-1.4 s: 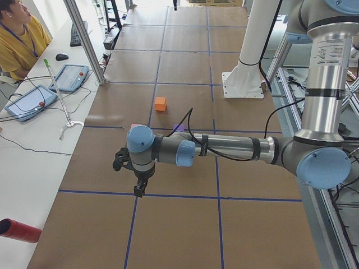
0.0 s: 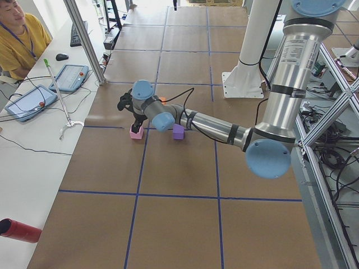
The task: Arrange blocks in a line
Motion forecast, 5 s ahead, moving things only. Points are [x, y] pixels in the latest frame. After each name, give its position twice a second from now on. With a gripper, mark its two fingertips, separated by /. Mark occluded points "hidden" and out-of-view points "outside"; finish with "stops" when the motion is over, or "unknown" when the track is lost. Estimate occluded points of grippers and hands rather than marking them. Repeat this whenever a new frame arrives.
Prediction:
orange block: [160, 104] [160, 104] [160, 104] [159, 106] [158, 107] [157, 116] [156, 128] [156, 132] stops
left gripper: [134, 133]/[136, 129] [148, 116]/[149, 112] [157, 106]/[157, 102] [157, 108]/[158, 103] [157, 111]/[158, 105] [156, 120]/[157, 114] [155, 133]/[156, 127] [148, 142]/[149, 136] [138, 150]/[140, 145] [134, 167]/[136, 163] [141, 196]/[142, 191]

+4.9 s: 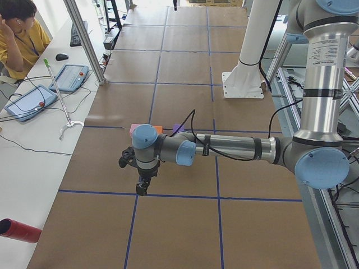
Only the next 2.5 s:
left gripper: [141, 196]/[142, 191] [141, 199]/[142, 194] [141, 203]/[142, 198] [141, 207]/[142, 201] stops

